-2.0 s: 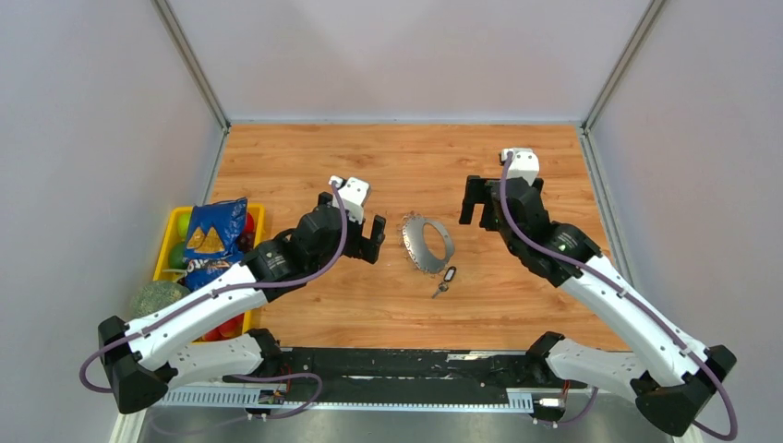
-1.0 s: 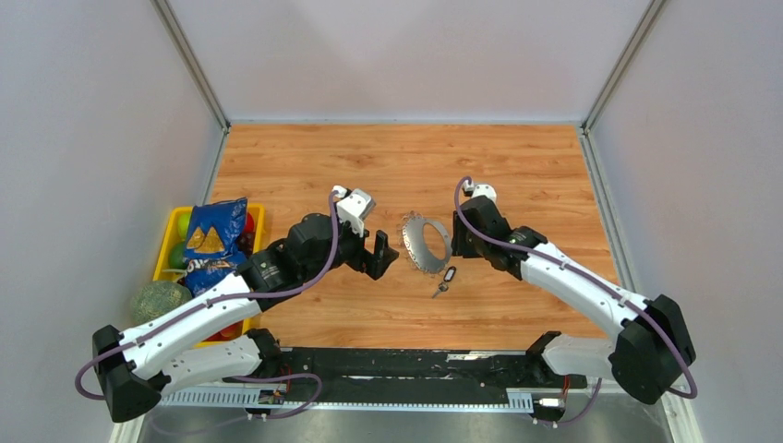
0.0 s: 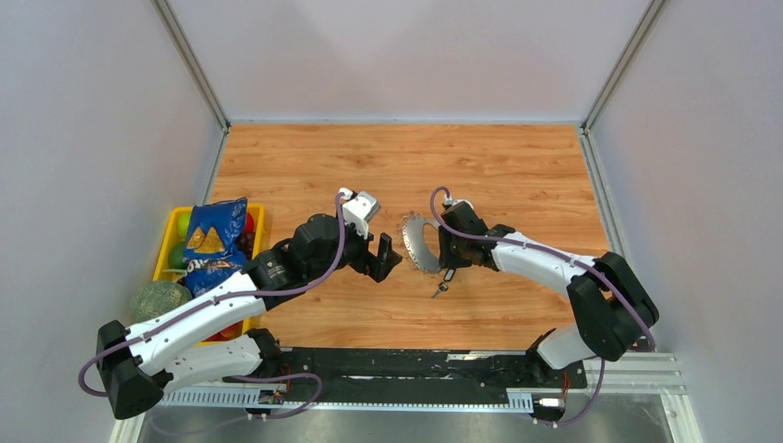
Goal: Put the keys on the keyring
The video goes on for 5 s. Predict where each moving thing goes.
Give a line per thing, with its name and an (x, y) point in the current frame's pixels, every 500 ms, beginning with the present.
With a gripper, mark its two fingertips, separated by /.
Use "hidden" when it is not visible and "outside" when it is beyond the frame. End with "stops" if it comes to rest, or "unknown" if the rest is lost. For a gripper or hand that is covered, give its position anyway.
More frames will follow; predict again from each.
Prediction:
metal ring plate with small keyrings: (427, 244) (427, 244) (427, 244) (425, 232) (429, 234) (423, 221) (419, 229) (418, 228) (417, 222) stops
robot's left gripper: (374, 237)/(401, 256) (373, 237)/(400, 256) (373, 237)/(400, 256) (373, 237)/(400, 257) (377, 223)/(403, 247) (387, 216)/(411, 240) (397, 211)/(413, 230) (409, 216)/(416, 226) (411, 223)/(418, 233) (407, 210)/(418, 225) (404, 204)/(418, 219)
robot's right gripper: (441, 262)/(448, 261) (444, 263)/(447, 262) (445, 262)/(445, 262) (439, 245)/(439, 245) (433, 223)/(433, 223) (428, 204)/(428, 204) (421, 201)/(421, 201) (420, 199)/(420, 199) (416, 194)/(416, 194) stops

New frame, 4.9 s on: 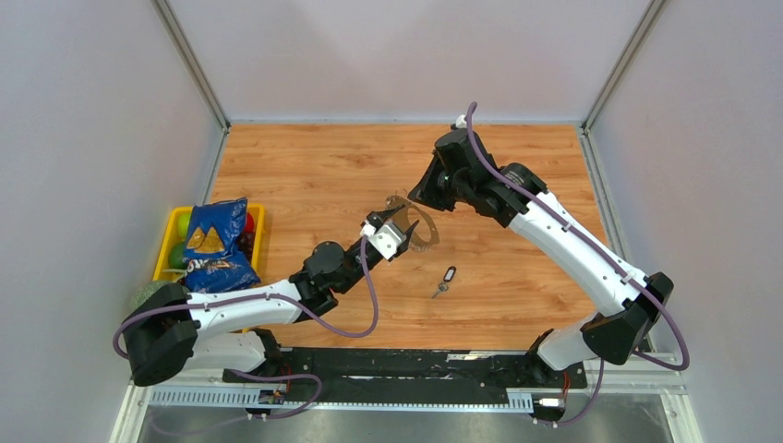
metal ring plate with small keyrings: (412, 223) (408, 218) (411, 223) (416, 223) (408, 228) (406, 258) (404, 282) (401, 288) stops
robot's left gripper: (405, 205)/(418, 219) (405, 203)/(416, 214) (406, 202)/(412, 208) (409, 203)/(409, 203) (402, 207)/(402, 207) (403, 234)/(403, 234) (400, 262)/(400, 262) (399, 269)/(399, 269) (397, 266)/(397, 266) stops
robot's right gripper: (412, 195)/(412, 195) (410, 196)/(410, 196) (409, 197)/(409, 197) (410, 197)/(410, 197) (413, 195)/(422, 198) (426, 206)/(440, 201) (437, 240)/(442, 226) (419, 283)/(418, 266) (414, 281)/(414, 264) (412, 275)/(412, 257) (424, 267)/(424, 247)

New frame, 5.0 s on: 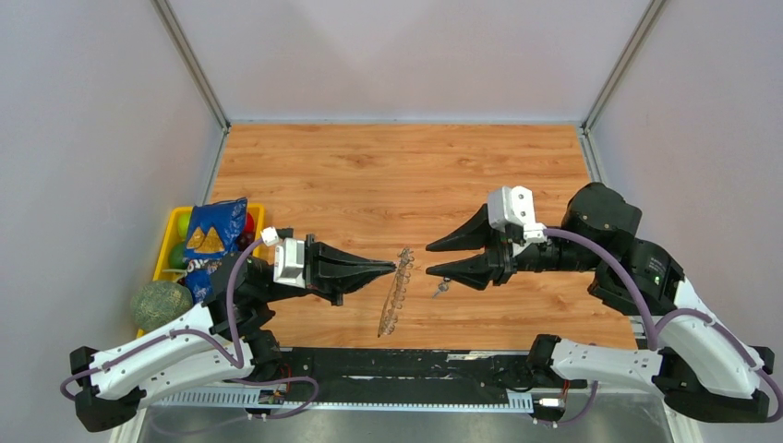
metal ring plate with small keyrings: (396, 292) (396, 291) (398, 289) (398, 292) (395, 288) (392, 282) (387, 290) (382, 312) (364, 313) (346, 334) (323, 342)
robot's left gripper: (393, 266)/(393, 266) (393, 266)/(393, 266) (393, 267)/(393, 267) (392, 266)/(392, 266) (390, 261)/(390, 261) (389, 259)/(389, 259) (388, 259)/(388, 259) (380, 266)/(380, 266) (376, 274)/(376, 274) (373, 288)/(373, 288) (364, 312)/(364, 312)
robot's right gripper: (424, 267)/(424, 247) (405, 267)/(405, 248) (410, 255)/(412, 238) (404, 239)/(408, 231) (399, 240)/(404, 235) (395, 245)/(400, 241) (398, 243)/(398, 243) (392, 256)/(392, 256) (393, 270)/(393, 270) (387, 295)/(387, 295) (378, 331)/(378, 331)

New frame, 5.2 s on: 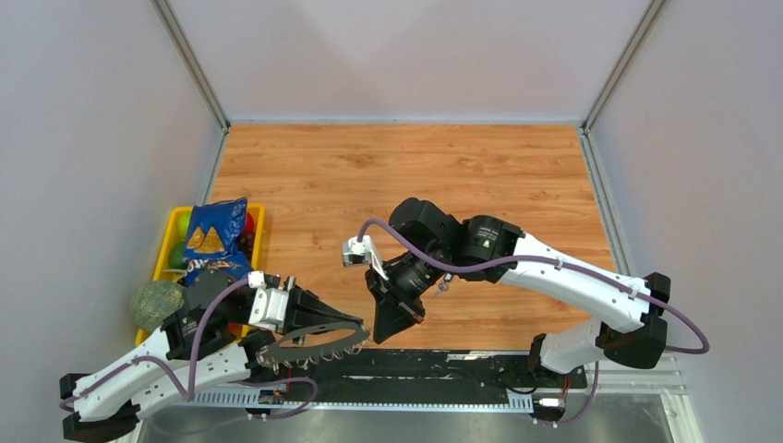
metal ring plate with small keyrings: (313, 345) (312, 356) (315, 374) (337, 402) (342, 380) (359, 355) (375, 355) (380, 360) (378, 362) (375, 358) (371, 355)
robot's left gripper: (362, 320)/(362, 320) (361, 330)/(361, 330) (356, 340)/(356, 340) (355, 314)/(355, 314) (357, 315)/(357, 315) (364, 309)/(358, 338) (371, 318)/(361, 348) (371, 326)/(362, 350) (371, 332)/(361, 354) (371, 335)/(361, 356) (365, 339)/(359, 351)
robot's right gripper: (376, 341)/(376, 341) (375, 354)/(375, 354) (376, 377)/(376, 377) (392, 405)/(392, 405) (385, 377)/(385, 377) (390, 348)/(390, 348) (401, 351)/(401, 351) (405, 355)/(405, 355) (405, 356)/(405, 356) (399, 352)/(399, 352) (393, 349)/(393, 349)

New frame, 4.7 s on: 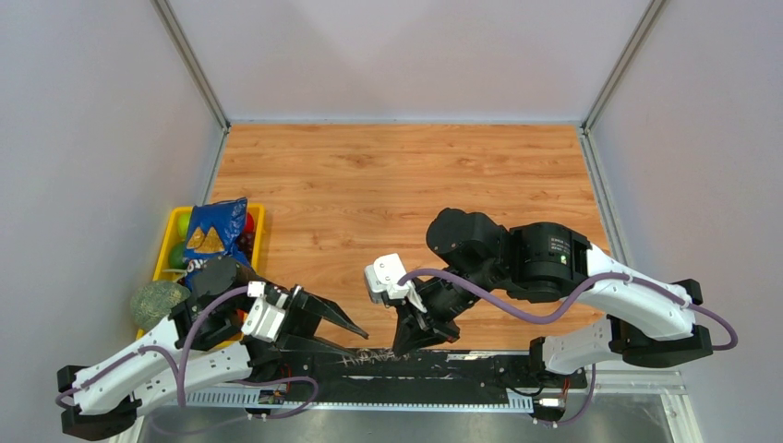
metal ring plate with small keyrings: (372, 356) (370, 355) (372, 352) (379, 323) (378, 310) (367, 304) (364, 300) (365, 296) (366, 298) (367, 299) (367, 317)
robot's left gripper: (368, 337)/(360, 354) (362, 344)/(361, 346) (363, 344)/(363, 344) (371, 316)/(371, 316) (370, 281)/(370, 281) (363, 275)/(363, 275) (363, 272)/(363, 272) (363, 270)/(363, 270) (363, 270)/(363, 270) (362, 270)/(362, 270) (351, 276)/(351, 294)
robot's right gripper: (396, 350)/(396, 350) (390, 348)/(390, 348) (390, 346)/(389, 344) (413, 317)/(410, 291) (377, 297)/(378, 284) (380, 278)/(381, 269) (369, 281)/(370, 273) (366, 277)/(367, 271) (366, 275)/(366, 270) (365, 270)/(365, 270) (365, 285)/(365, 285)

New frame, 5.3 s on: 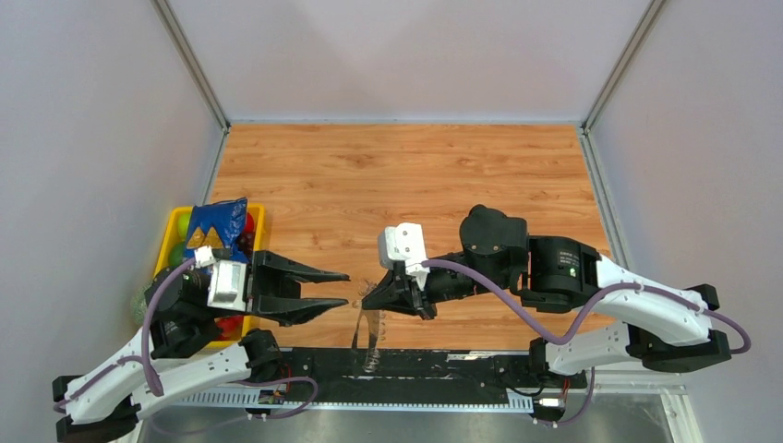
metal ring plate with small keyrings: (367, 329) (369, 318) (355, 321) (365, 324) (367, 317) (365, 314) (355, 305) (351, 303) stops
robot's left gripper: (350, 277)/(349, 297) (358, 289)/(357, 303) (359, 296)/(359, 305) (361, 301)/(361, 301) (366, 303)/(366, 303) (357, 294)/(357, 294) (347, 281)/(347, 281) (340, 279)/(340, 279) (341, 279)/(341, 279) (339, 278)/(339, 278) (349, 275)/(348, 291)
robot's right gripper: (363, 303)/(363, 303) (364, 303)/(364, 303) (362, 300)/(362, 300) (362, 300)/(362, 300) (390, 305)/(390, 284) (380, 303)/(380, 286) (357, 292)/(358, 276) (351, 285)/(352, 273) (345, 282)/(345, 272) (343, 279)/(343, 279) (357, 280)/(357, 280)

